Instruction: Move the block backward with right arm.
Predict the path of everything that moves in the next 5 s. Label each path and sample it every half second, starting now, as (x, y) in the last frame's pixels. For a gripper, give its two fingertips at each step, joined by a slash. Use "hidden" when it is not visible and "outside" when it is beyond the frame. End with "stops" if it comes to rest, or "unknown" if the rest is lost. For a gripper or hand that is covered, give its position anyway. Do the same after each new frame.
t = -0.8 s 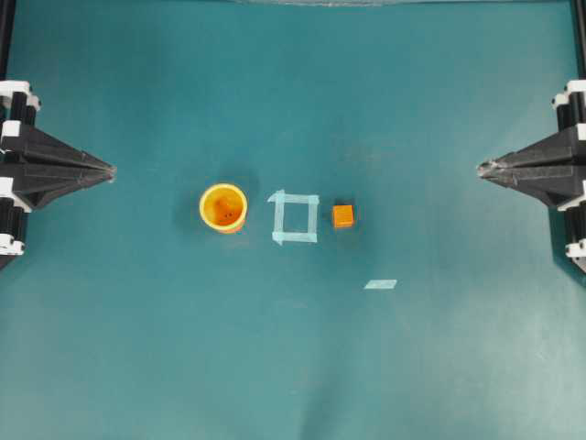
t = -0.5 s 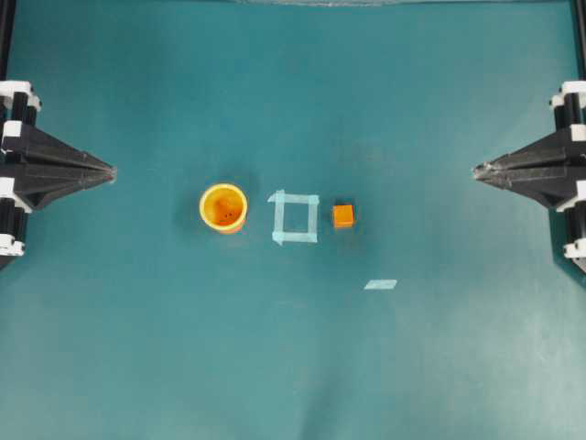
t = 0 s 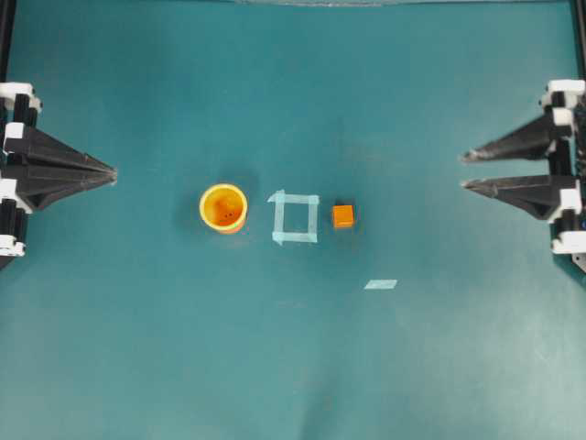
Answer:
orange block: (343, 216) (343, 216) (343, 216) (343, 216) (341, 212) (339, 206) (336, 200) (343, 144) (349, 88) (352, 27) (353, 5)
robot's right gripper: (473, 202)/(470, 143) (394, 203)/(397, 140) (348, 229)/(350, 174) (343, 238)/(345, 185) (335, 244)/(336, 192) (338, 237)/(340, 198) (326, 220)/(328, 174) (327, 191)/(333, 147) (334, 108)/(349, 68) (336, 41)/(357, 6) (336, 12)/outside

